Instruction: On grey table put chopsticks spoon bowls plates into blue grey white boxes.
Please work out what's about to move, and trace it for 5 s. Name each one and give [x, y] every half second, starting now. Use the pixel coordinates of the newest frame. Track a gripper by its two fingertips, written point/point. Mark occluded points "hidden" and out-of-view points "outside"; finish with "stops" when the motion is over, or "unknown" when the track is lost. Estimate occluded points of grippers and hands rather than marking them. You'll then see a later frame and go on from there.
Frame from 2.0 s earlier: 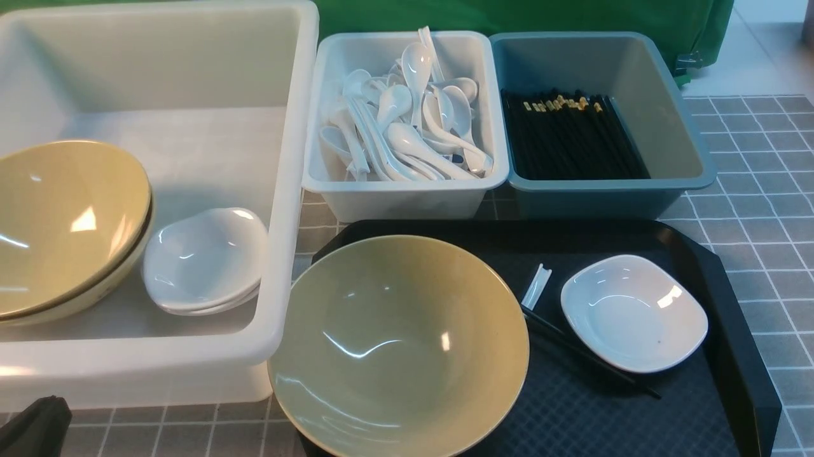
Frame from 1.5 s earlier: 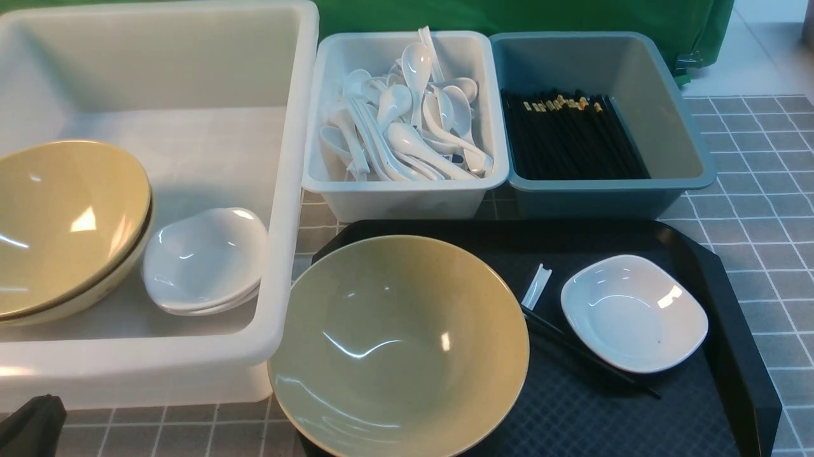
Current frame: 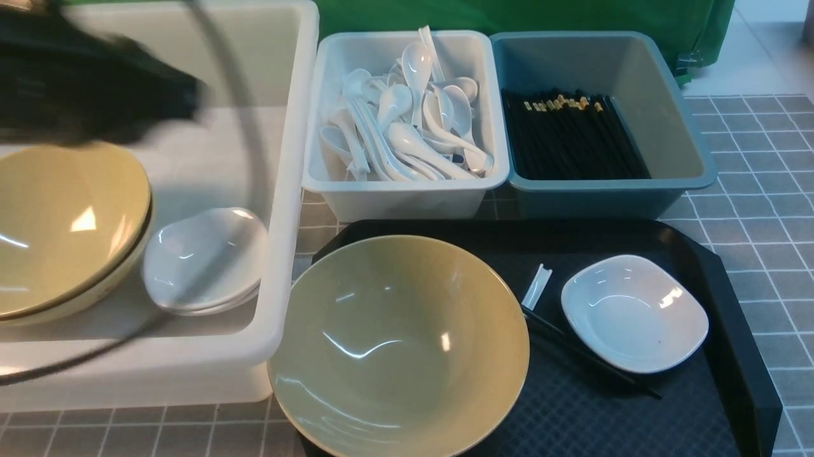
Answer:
large yellow bowl: [399, 348] [429, 348] [459, 349] [448, 325] [355, 204] [209, 112] [42, 155] [42, 215] stops
small white dish: [635, 314] [635, 314] [635, 314] [635, 314] [635, 314] [635, 314] [635, 314] [635, 314] [632, 307] [621, 272] [357, 238]
black chopstick with gold band: [561, 333] [563, 334] [565, 335] [566, 335] [566, 335] [566, 335] [566, 335] [566, 335] [563, 338] [551, 352] [553, 352]
white soup spoon: [510, 326] hidden hidden hidden hidden [538, 331] [538, 331] [538, 331] [535, 333] [519, 339] [524, 337]
robot's left gripper: [212, 106]/[212, 106] [448, 325]/[448, 325] [563, 298]/[579, 309] [389, 257]/[430, 287] [414, 268]/[415, 269] [13, 25]/[14, 25] outside outside [7, 218]/[7, 218] [4, 310]/[4, 310] outside
robot's right gripper: outside [790, 403]/[799, 399] [784, 384]/[795, 380] [782, 384]/[792, 380] [781, 383]/[791, 379] [777, 391]/[789, 387] [767, 403]/[779, 399] [703, 390]/[749, 382] [639, 310]/[679, 300] [654, 252]/[659, 250] [315, 134]/[321, 132]

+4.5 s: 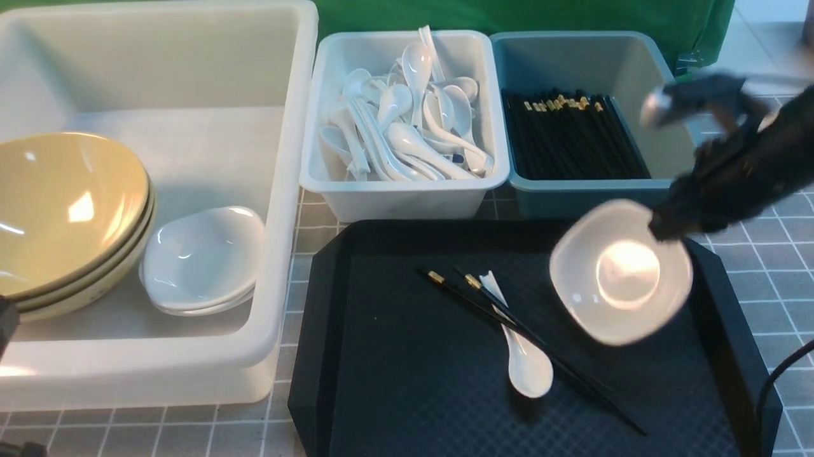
small white dish: [621, 272] [357, 238] [199, 235] [201, 257] stops
black chopstick with gold band: [516, 330] [515, 330] [514, 330] [514, 330] [514, 327] [518, 316] [553, 250] [626, 112] [602, 105] [571, 136] [571, 136]
black chopstick with gold band: [551, 352] [553, 352] [555, 352] [555, 352] [558, 355] [572, 352] [613, 288] [680, 157] [634, 128] [593, 137] [593, 137]
white soup spoon: [519, 339] [524, 337] [527, 336] [527, 336] [530, 339] [524, 341] [508, 337] [509, 339] [509, 339] [502, 324] [466, 247]
robot's left gripper: [4, 310]/[4, 310] outside outside outside outside outside stops
robot's right gripper: [654, 252]/[659, 250] [315, 134]/[321, 132] [250, 209]/[263, 203] [414, 172]/[446, 142] [560, 374]/[588, 355] [559, 385]/[565, 380] [606, 326]/[611, 320] [668, 181]/[675, 178] [597, 132]/[619, 127] [547, 273]/[583, 264] [498, 386]/[506, 382]

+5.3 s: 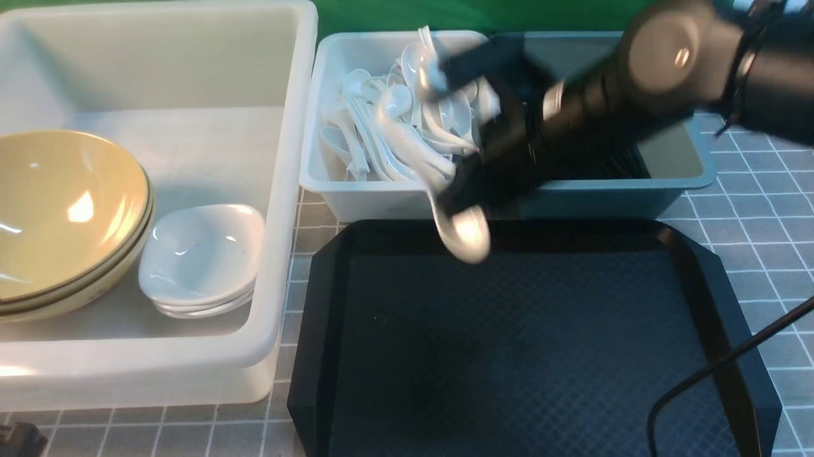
white soup spoon: [444, 201] [387, 129] [390, 138] stops
robot's left gripper: outside outside outside outside outside outside outside [9, 338]/[9, 338] [42, 414]/[43, 414] stops
robot's right gripper: [449, 218]/[455, 214] [400, 91]/[429, 80] [596, 52]/[599, 49] [764, 342]/[768, 340] [808, 411]/[813, 409] outside stops

